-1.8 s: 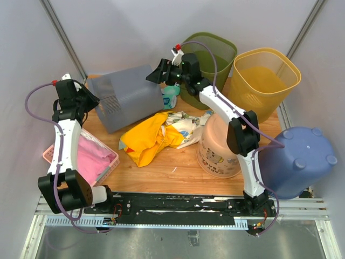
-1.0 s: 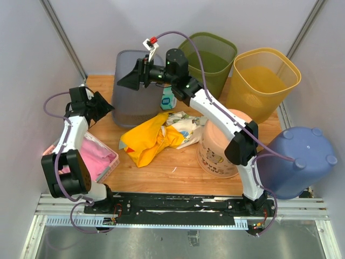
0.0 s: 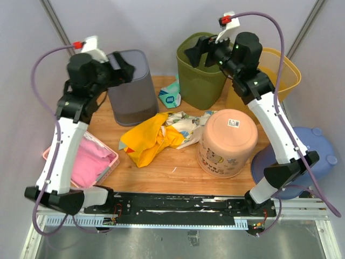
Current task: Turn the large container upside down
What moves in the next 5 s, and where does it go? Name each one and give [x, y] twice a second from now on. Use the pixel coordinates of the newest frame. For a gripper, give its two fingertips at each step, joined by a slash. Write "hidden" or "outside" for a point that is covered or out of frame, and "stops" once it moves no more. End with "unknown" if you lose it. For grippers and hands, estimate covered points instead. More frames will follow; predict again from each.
gray bin: [132, 88] [126, 85] [119, 81] stops
green bin: [204, 70] [204, 70] [205, 69] [205, 61] [199, 56] [180, 69] [157, 84] [154, 95] [140, 147] [140, 146] [146, 145]
yellow bin: [262, 85] [262, 85] [263, 85] [266, 87] [268, 90] stops
robot's left gripper: [114, 71]/[132, 67] [156, 90]/[173, 90] [137, 92]/[153, 89] [133, 88]/[149, 85] [142, 114]/[157, 115] [125, 113]/[141, 110] [111, 107]/[129, 104] [86, 98]/[105, 93] [81, 100]/[101, 93] [101, 115]/[119, 107] [106, 122]/[123, 112]
robot's right gripper: [185, 51]/[202, 45] [194, 72]/[209, 61] [194, 73]/[200, 66] [195, 75]/[196, 75] [197, 64]/[198, 64] [193, 75]/[194, 74] [184, 69]/[184, 69] [182, 78]/[182, 78] [161, 121]/[160, 121] [160, 119]/[160, 119] [164, 117]/[165, 118]

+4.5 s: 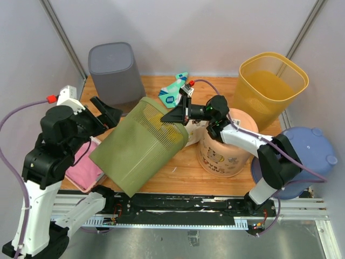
green bin: [140, 146] [147, 145] [147, 154] [147, 154] [150, 152] [154, 148] [154, 145] [151, 144] [144, 162] [146, 160] [147, 159]
robot's left gripper: [103, 118]/[121, 109] [106, 122]/[124, 112] [109, 124]/[127, 115] [110, 141]/[125, 131] [108, 167]/[122, 155] [115, 175]/[129, 164] [126, 173]/[135, 161] [122, 150]/[131, 141] [126, 125]/[133, 122] [123, 133]/[132, 127] [114, 162]/[125, 154]
robot's right gripper: [161, 119]/[161, 119] [165, 117]/[166, 117] [173, 120]/[181, 117] [169, 128]/[179, 117] [173, 125]/[175, 123] [177, 119]/[180, 117] [177, 118]/[179, 116] [179, 112]/[181, 110] [168, 133]/[168, 132] [167, 136]/[170, 132] [167, 130]/[174, 124]

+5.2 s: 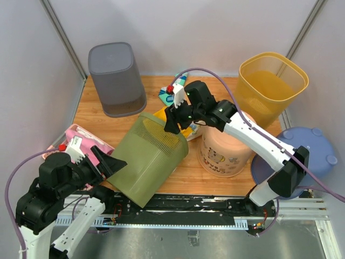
green bin: [147, 159] [147, 158] [155, 141] [156, 139] [157, 137] [155, 136] [137, 154] [128, 165] [128, 166] [132, 162] [154, 153]
robot's left gripper: [114, 171]/[126, 161] [114, 174]/[127, 165] [121, 171]/[133, 161] [123, 166]/[135, 155] [126, 157]/[136, 146] [126, 141]/[136, 133] [130, 120]/[135, 119] [136, 118]/[140, 118] [138, 117]/[143, 115] [132, 114]/[139, 113] [133, 108]/[143, 108]
robot's right gripper: [165, 130]/[172, 122] [168, 129]/[169, 128] [181, 115]/[182, 115] [180, 114]/[181, 114] [182, 113]/[183, 112] [184, 108]/[185, 108] [169, 122]/[169, 121] [156, 140]/[156, 140] [171, 145]/[171, 145] [174, 135]/[179, 132] [190, 118]/[202, 112]

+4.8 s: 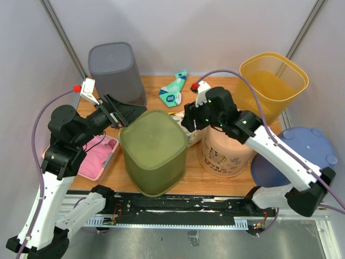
green bin: [154, 153] [153, 154] [153, 154] [151, 151] [152, 154] [157, 161] stops
yellow bin: [268, 90] [268, 90] [268, 90] [268, 90] [262, 91] [228, 79] [216, 66] [213, 62] [212, 65] [212, 71] [207, 77]
robot's left gripper: [136, 109]/[145, 107] [139, 124]/[146, 129] [145, 126]/[157, 127] [142, 105]/[157, 106] [140, 100]/[156, 102] [140, 90]/[155, 92] [158, 75]/[171, 72] [167, 62]/[179, 59] [169, 66]/[179, 63] [178, 69]/[185, 65] [180, 64]/[185, 59]
robot's right gripper: [182, 123]/[192, 117] [215, 107]/[231, 102] [244, 74]/[264, 72] [241, 85]/[256, 81] [238, 79]/[238, 79] [226, 58]/[226, 58] [231, 44]/[231, 44] [239, 40]/[239, 40] [237, 43]/[237, 44] [239, 51]/[239, 51] [234, 62]/[234, 64]

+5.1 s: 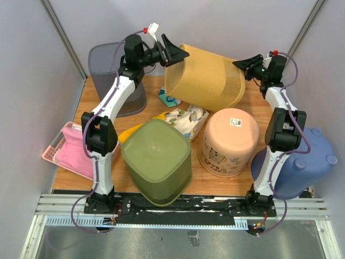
yellow bin: [204, 78] [209, 87] [220, 89] [225, 89] [232, 92] [242, 88] [246, 86] stops
robot's left gripper: [184, 59]/[189, 54] [206, 55]/[209, 52] [214, 64]/[218, 60] [215, 63]/[219, 59] [211, 57]/[216, 54] [208, 43]/[212, 42] [187, 48]/[195, 53] [140, 99]/[155, 109] [145, 136]/[155, 147] [161, 126]/[169, 137] [177, 116]/[184, 126]
robot's right gripper: [233, 63]/[233, 67] [233, 74]/[238, 81] [245, 71]/[255, 79] [267, 49]/[282, 57] [238, 62]/[251, 60] [240, 73]/[255, 73] [225, 75]/[240, 71] [231, 89]/[248, 88] [225, 104]/[240, 101] [225, 105]/[240, 102] [227, 105]/[243, 101]

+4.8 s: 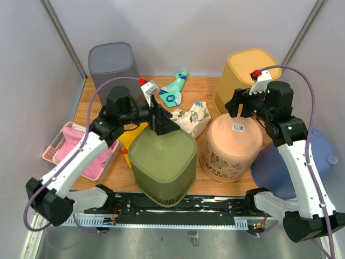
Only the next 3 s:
green bin: [163, 163] [162, 161] [164, 160] [167, 156] [170, 152] stops
white patterned cloth: [189, 120] [190, 120] [190, 119] [191, 116] [192, 113] stops
robot's left gripper: [172, 117]/[180, 127] [177, 108]/[185, 118] [154, 117]/[163, 132] [152, 146]/[158, 159] [159, 129]/[168, 141] [164, 109]/[176, 121] [142, 95]/[159, 104]
robot's right gripper: [226, 105]/[242, 101] [229, 105]/[245, 101] [203, 117]/[214, 106] [182, 128]/[192, 116] [189, 117]/[202, 108] [187, 113]/[202, 104] [242, 77]/[265, 76]

